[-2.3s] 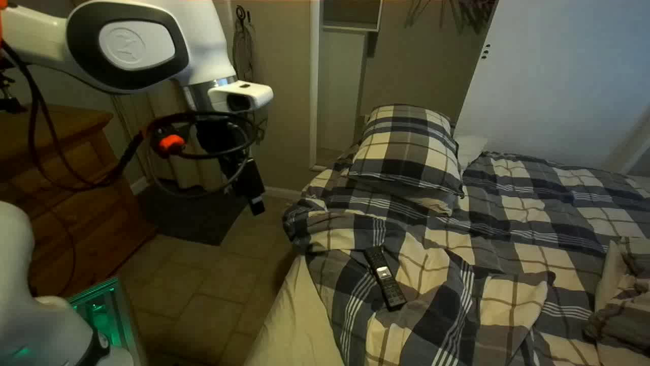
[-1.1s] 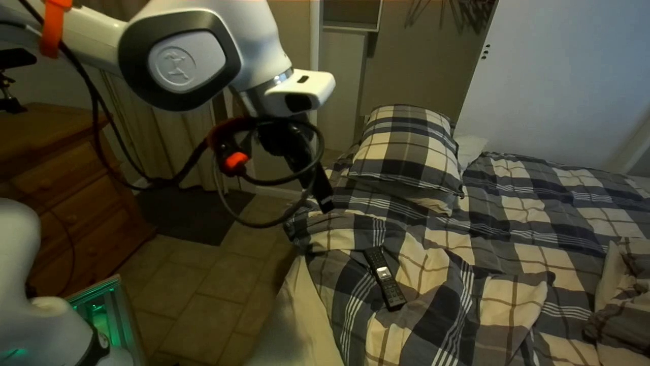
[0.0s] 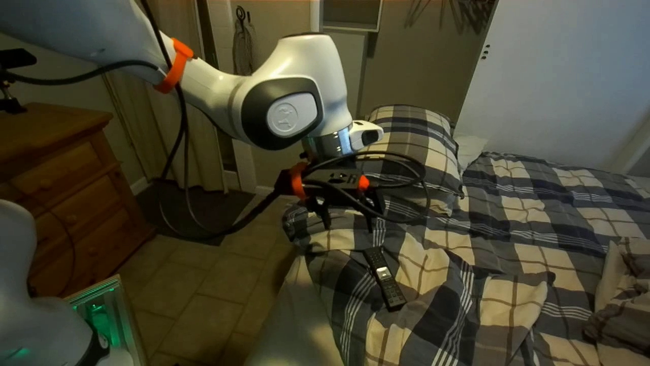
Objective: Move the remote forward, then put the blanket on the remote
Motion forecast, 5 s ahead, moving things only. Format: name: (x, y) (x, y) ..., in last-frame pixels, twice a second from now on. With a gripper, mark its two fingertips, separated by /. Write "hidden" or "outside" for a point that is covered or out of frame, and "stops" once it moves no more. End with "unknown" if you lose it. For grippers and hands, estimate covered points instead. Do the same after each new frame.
gripper: (372, 230)/(332, 227) (383, 235)/(344, 233) (383, 235)/(344, 234) (381, 251)/(342, 253) (392, 255)/(357, 262) (402, 260)/(369, 268) (397, 258)/(366, 266) (397, 260)/(367, 266) (394, 263)/(368, 267) (391, 268)/(373, 270) (391, 269)/(373, 271)

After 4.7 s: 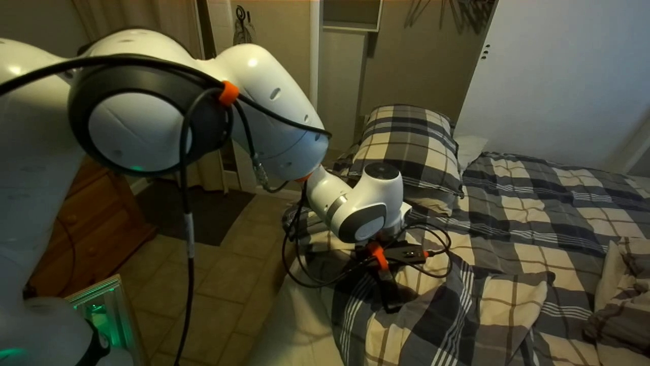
black remote control: (386, 280) (385, 281) (375, 282) (353, 288) (328, 301) (314, 301) stops
gripper: (391, 268)/(374, 270) (391, 269)/(373, 271) (381, 269)/(362, 270) (360, 275)/(341, 275) (337, 287)/(318, 286) (325, 301)/(306, 299) (329, 304)/(301, 300) (342, 281)/(307, 276) (392, 263)/(352, 254) (419, 253)/(377, 245) (454, 261)/(410, 246)

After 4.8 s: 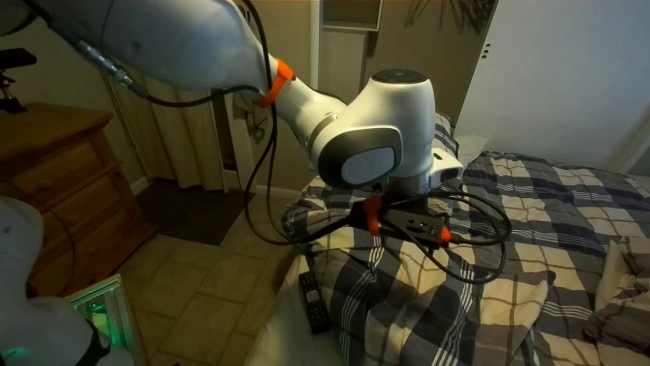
gripper: (430, 255)/(387, 244) (481, 268)/(439, 246) (504, 278)/(465, 252) (518, 303)/(480, 274) (530, 334)/(489, 302) (542, 336)/(500, 305) (522, 329)/(497, 309) (496, 318)/(493, 314) (483, 311)/(483, 310) (470, 300)/(470, 299) (463, 318)/(463, 318)

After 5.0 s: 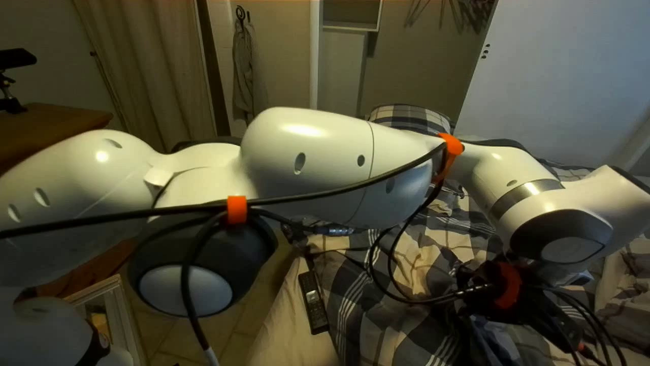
plaid blanket: (476, 260) (475, 260) (473, 261) (469, 262) (464, 263) (458, 265) (453, 267) stops
gripper: (463, 318)/(463, 318) (450, 328)/(449, 328) (426, 333)/(426, 332) (371, 354)/(371, 354) (295, 363)/(295, 363) outside/(247, 362) outside/(216, 340) (283, 358)/(251, 317) (298, 350)/(272, 310) (302, 347)/(277, 308) unknown

